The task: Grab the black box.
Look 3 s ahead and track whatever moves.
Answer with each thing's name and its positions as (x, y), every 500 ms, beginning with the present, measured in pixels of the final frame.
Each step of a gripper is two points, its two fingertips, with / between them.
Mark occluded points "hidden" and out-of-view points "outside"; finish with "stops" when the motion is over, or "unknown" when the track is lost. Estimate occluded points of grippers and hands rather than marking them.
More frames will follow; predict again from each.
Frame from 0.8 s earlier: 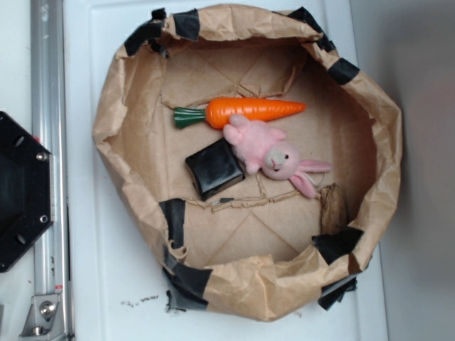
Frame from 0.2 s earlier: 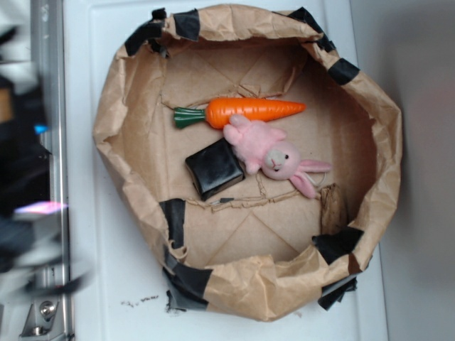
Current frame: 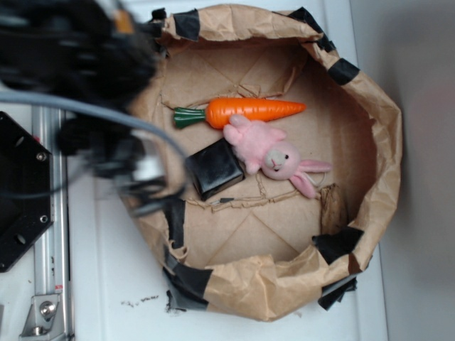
black box: (215, 169) (215, 169) (216, 169) (220, 167) (229, 163) (237, 159) (246, 154)
orange toy carrot: (239, 112) (239, 112) (241, 112) (246, 110) (247, 109) (249, 108) (251, 107)
pink plush bunny: (270, 151) (270, 151) (270, 151) (272, 150) (280, 147) (289, 145) (297, 142)
black robot gripper: (134, 87)/(114, 128) (175, 99)/(154, 137) (200, 117)/(182, 154) (203, 136)/(191, 177) (212, 132)/(199, 175) (220, 128)/(208, 173) (229, 124)/(216, 170)

